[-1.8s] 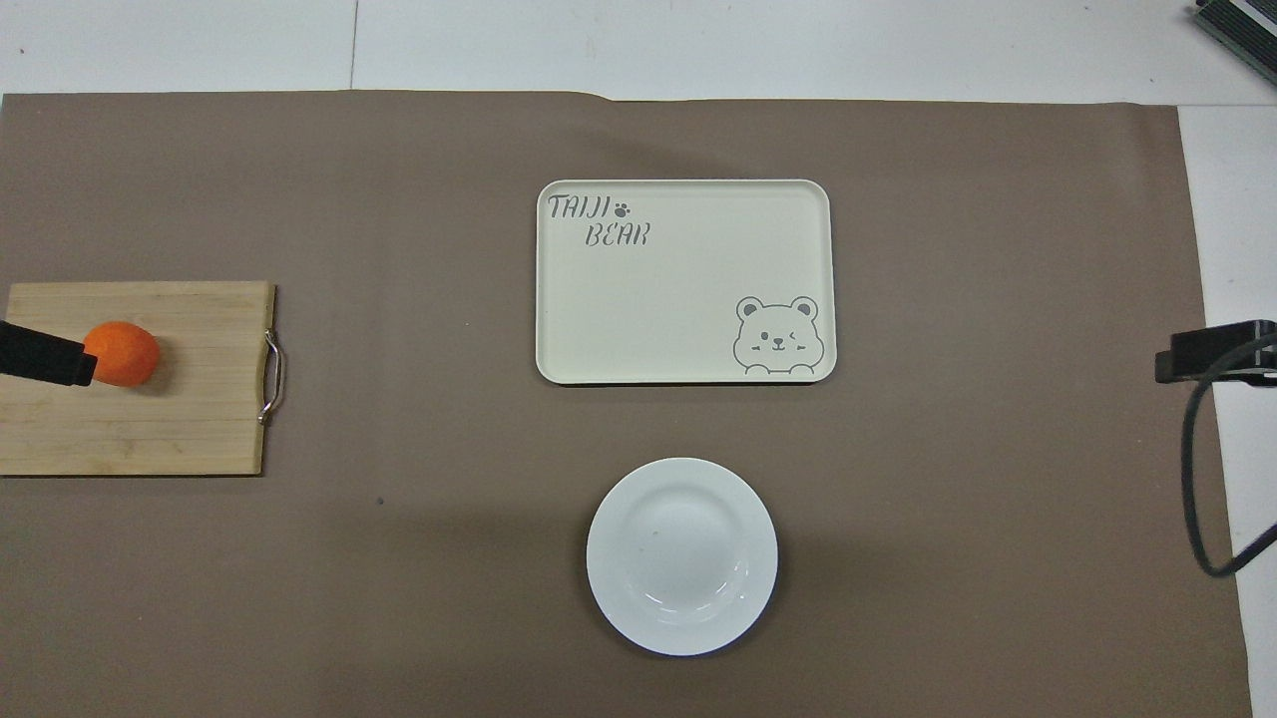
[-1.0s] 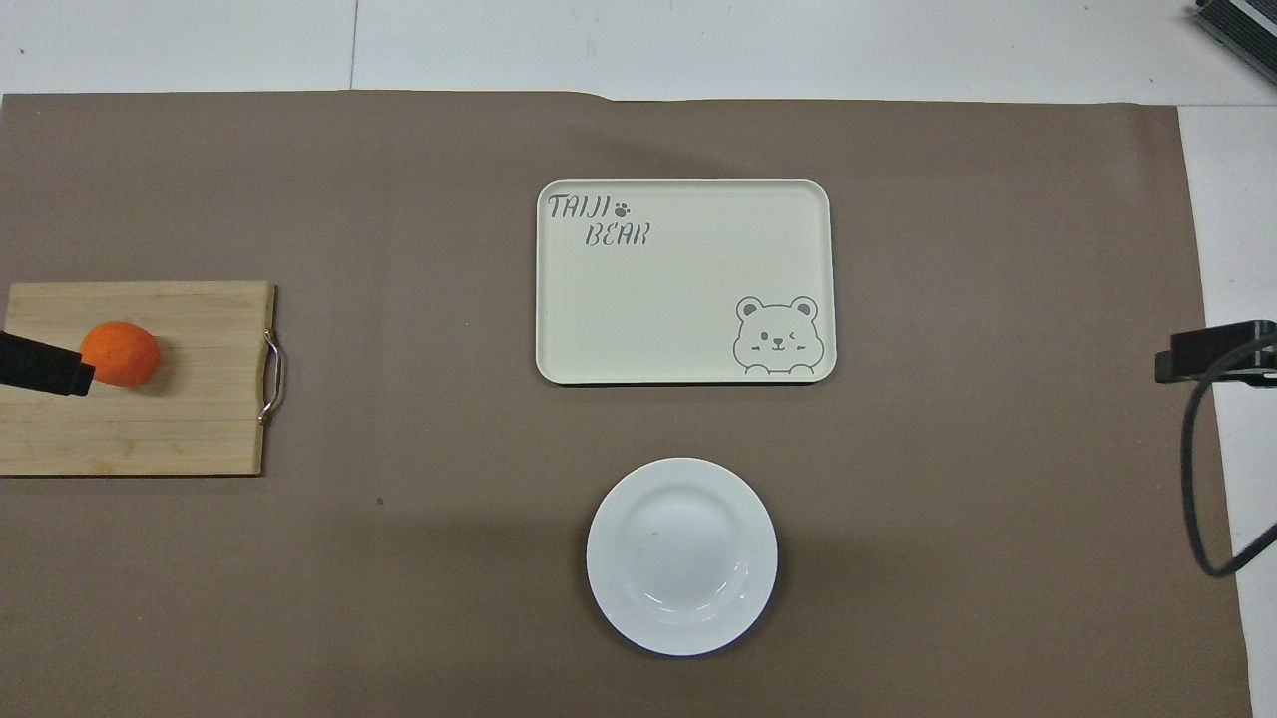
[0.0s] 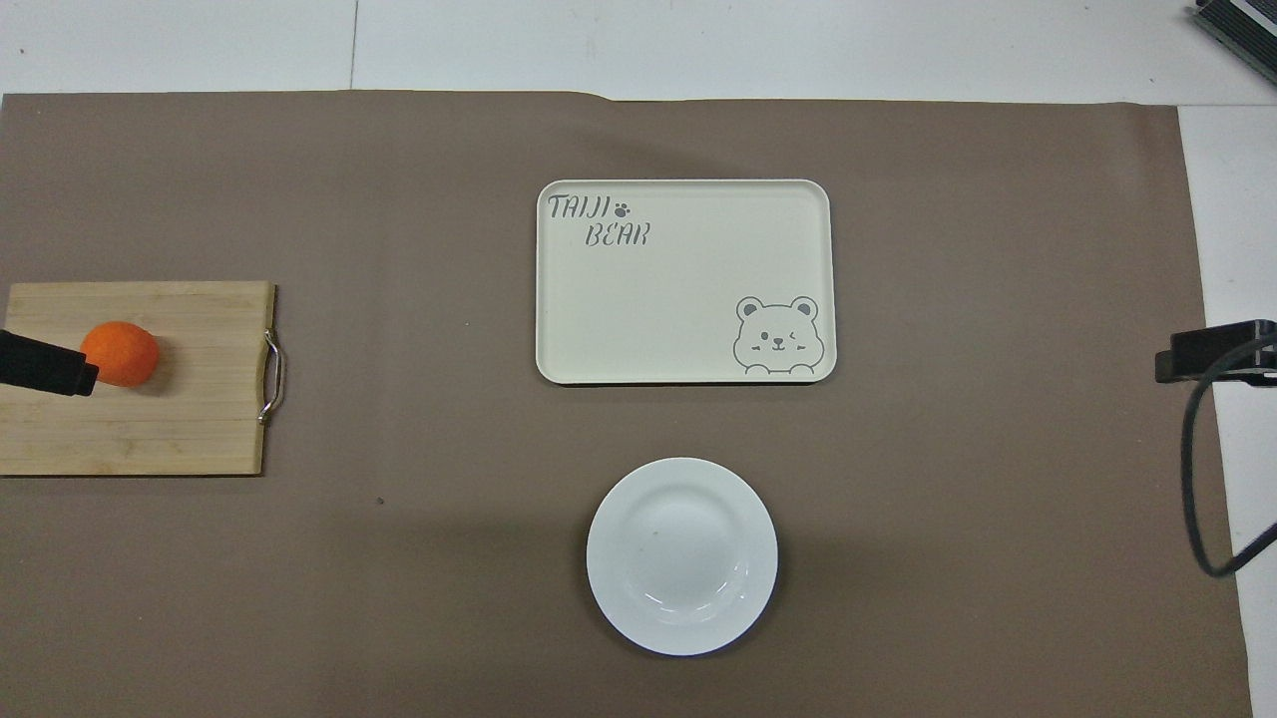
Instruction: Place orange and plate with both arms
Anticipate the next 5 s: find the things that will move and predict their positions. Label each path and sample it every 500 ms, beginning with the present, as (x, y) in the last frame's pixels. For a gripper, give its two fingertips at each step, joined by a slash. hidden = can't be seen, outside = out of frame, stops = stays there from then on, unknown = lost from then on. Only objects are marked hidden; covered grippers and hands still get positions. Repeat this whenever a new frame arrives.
orange: (120, 353) (120, 353) (120, 353) (120, 353) (120, 353) (120, 353) (120, 353) (113, 351) (110, 351) (104, 347) (248, 370)
robot's left gripper: (82, 375)/outside (82, 375)/outside (78, 373)/outside (38, 349)/outside (14, 319)/outside (79, 345)/outside (108, 359)/(31, 339) (138, 352)/(65, 336) (149, 358)/(79, 342) (139, 356)/(79, 337) (272, 382)/(217, 348)

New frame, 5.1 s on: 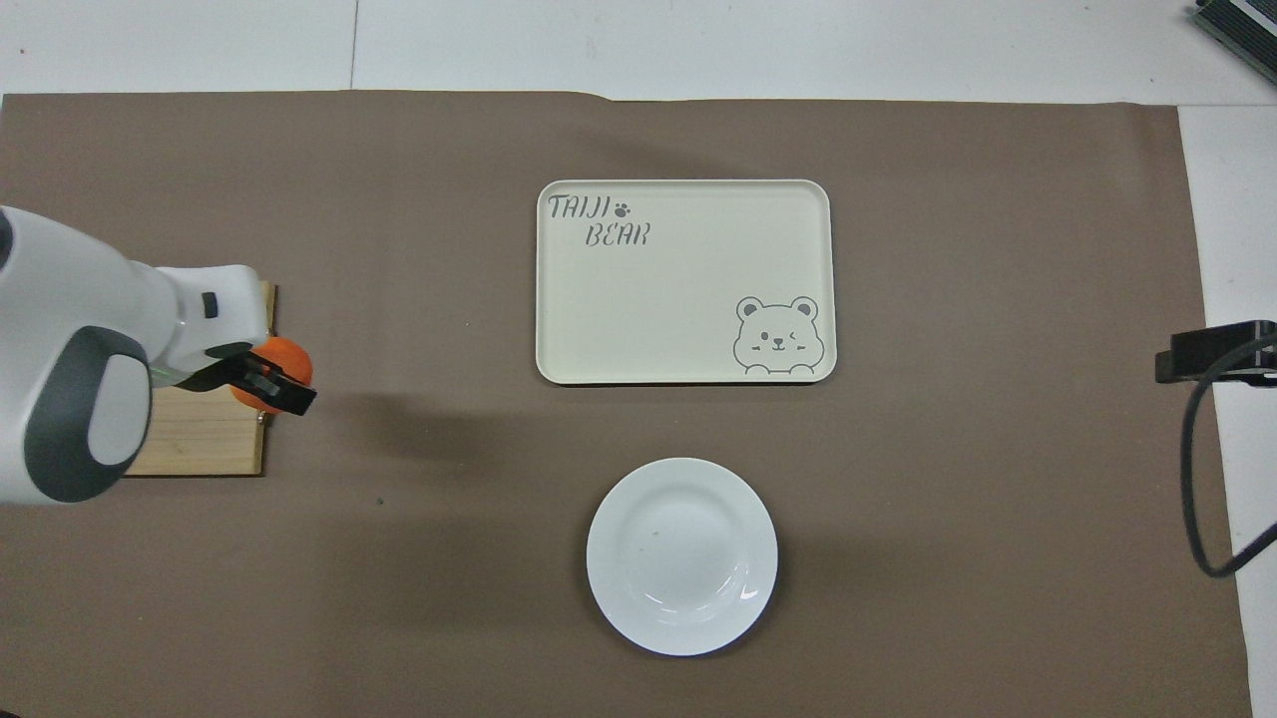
orange: (269, 373) (455, 433) hidden hidden hidden hidden (674, 548) stops
robot's left gripper: (302, 391)/(247, 357) (504, 453)/(444, 422) (673, 521)/(614, 494) (698, 553)/(640, 526) (706, 562)/(638, 530) (666, 493)/(591, 470) (499, 351)/(415, 335) (283, 293)/(185, 271) (104, 332)/outside (85, 375)/outside (79, 358)/outside
robot's right gripper: outside/(1165, 369) outside/(1165, 369) outside/(1165, 369) outside/(1165, 372) outside/(1167, 388) outside/(1165, 384) (1252, 401)/(1141, 389) (1189, 407)/(1103, 383) (1101, 431)/(1046, 403) (1016, 490)/(975, 471) (944, 502)/(908, 485)

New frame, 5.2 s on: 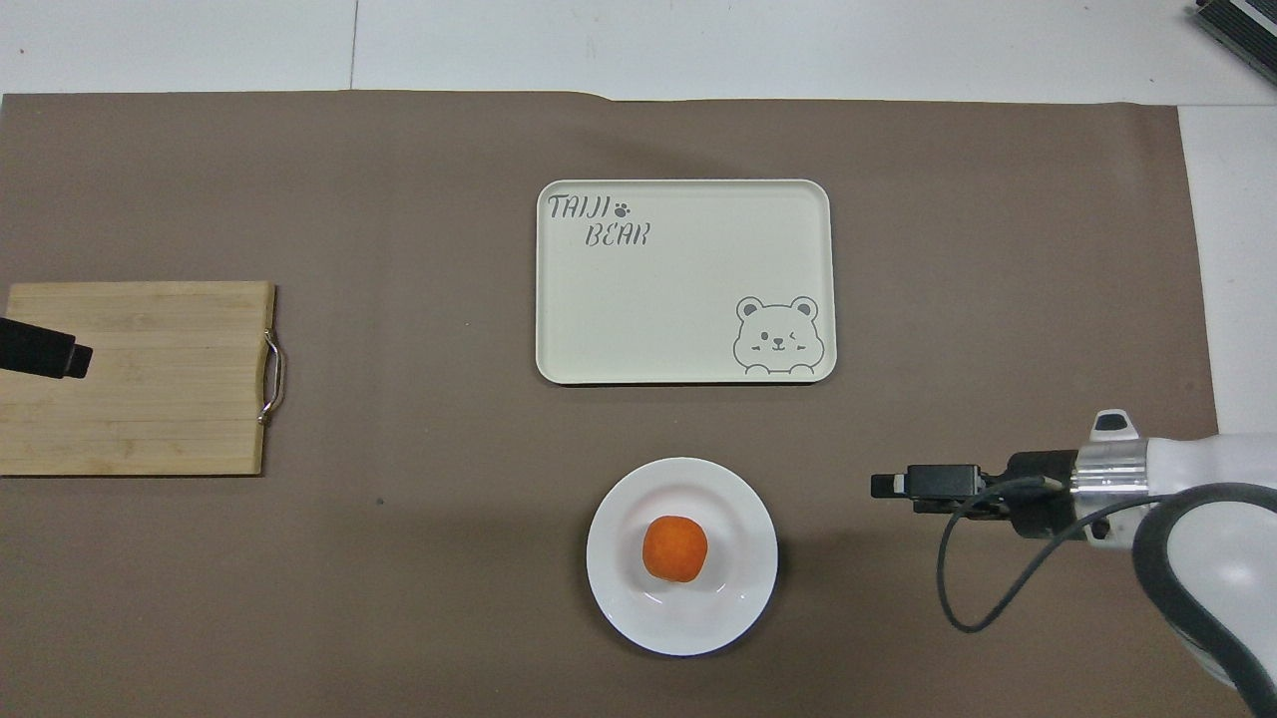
orange: (674, 548) (674, 548) (674, 548) (674, 548) (674, 548) (674, 548) (662, 548) (657, 529) (653, 486) (620, 424) (664, 321)
white plate: (682, 556) (682, 556) (682, 556) (682, 556) (682, 556) (682, 556) (677, 556) (667, 549) (659, 510) (657, 434) (684, 355)
robot's left gripper: (76, 356)/outside (72, 358)/outside (72, 358)/outside (42, 358)/outside stops
robot's right gripper: (911, 502)/(871, 487) (840, 502)/(798, 496) (817, 518)/(780, 521) (797, 524)/(767, 531) (788, 527)/(758, 534) (775, 529)/(747, 536) (740, 535)/(721, 539) (732, 534)/(730, 535) (724, 497)/(722, 498) (714, 420)/(713, 420) (754, 356)/(752, 355)

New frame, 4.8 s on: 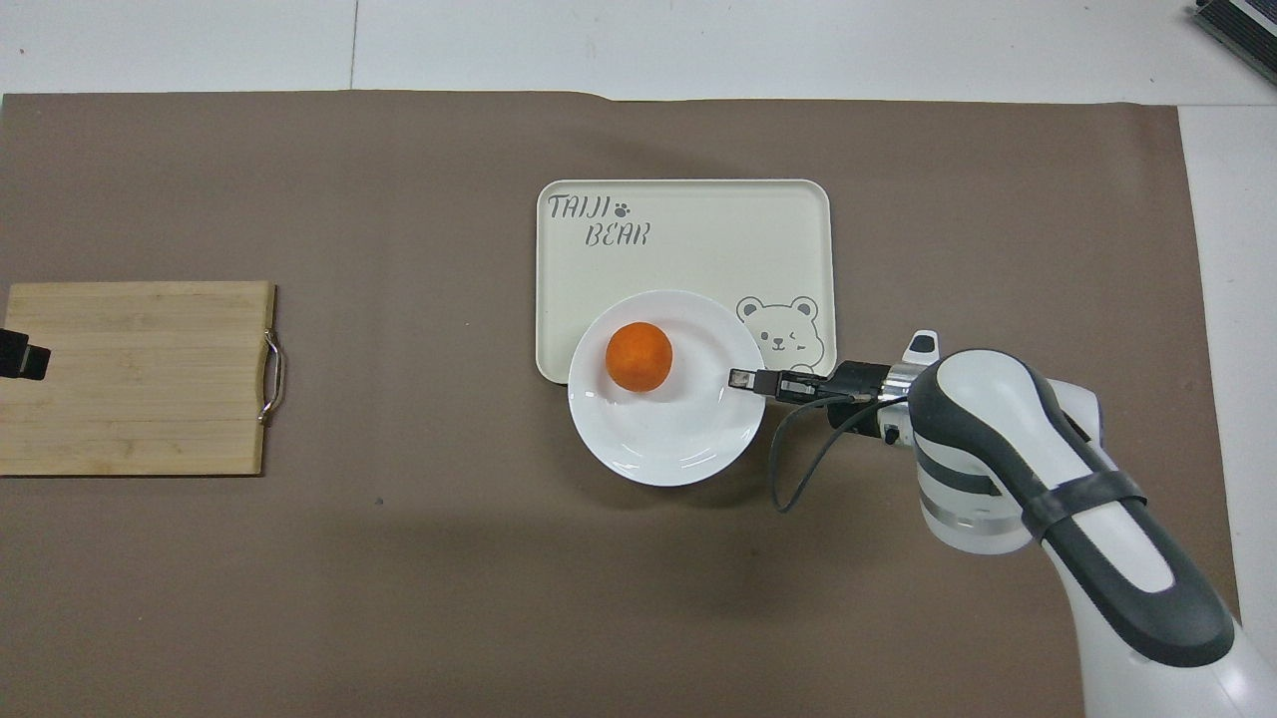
orange: (638, 357) (687, 283) (672, 238) (663, 243) (691, 240) (706, 243) stops
white plate: (666, 387) (700, 321) (694, 277) stops
robot's right gripper: (733, 381)/(731, 381) (769, 312)/(767, 312) (757, 276)/(755, 275) (746, 277)/(744, 276) (768, 276)/(738, 265) (826, 258)/(777, 250) (888, 233)/(831, 234) (987, 250)/(921, 260) (995, 296)/(916, 293) (1135, 393)/(1047, 383) (1197, 407)/(1102, 394)

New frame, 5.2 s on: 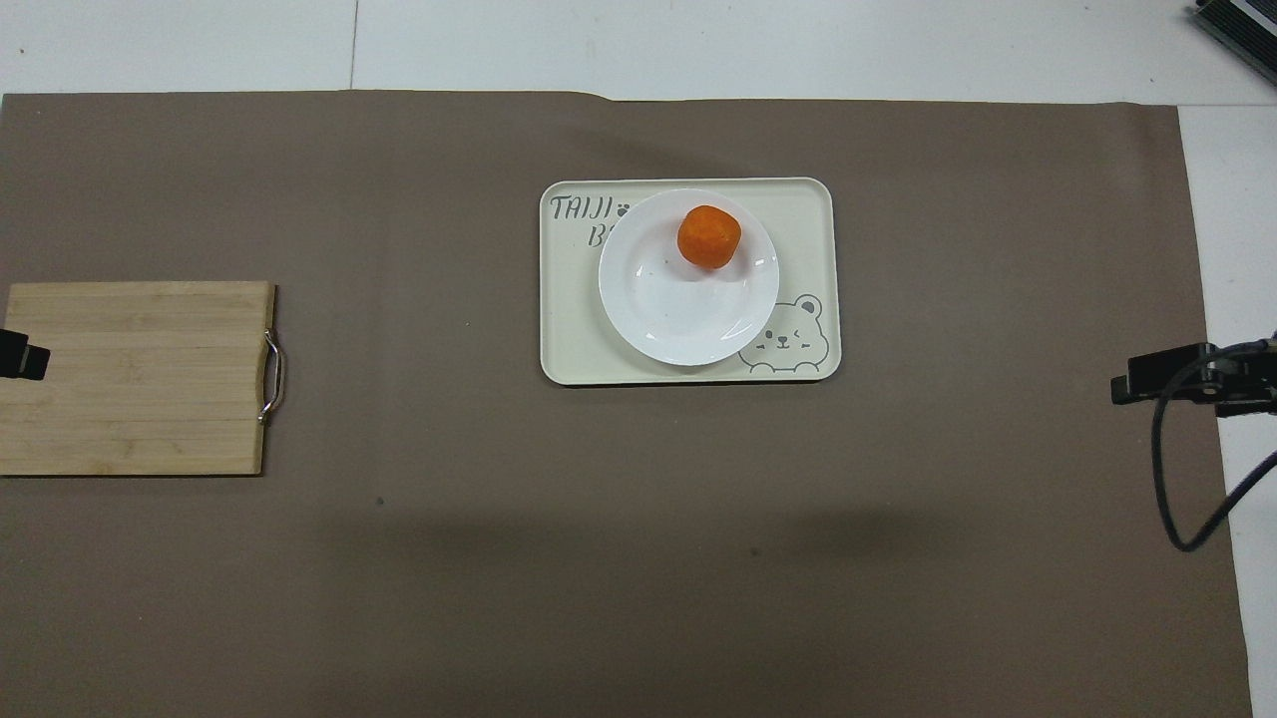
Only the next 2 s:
robot's right gripper: (1214, 406)/(1117, 393) (1228, 378)/(1123, 369) outside/(1168, 403) outside/(1225, 432) outside/(1237, 422)

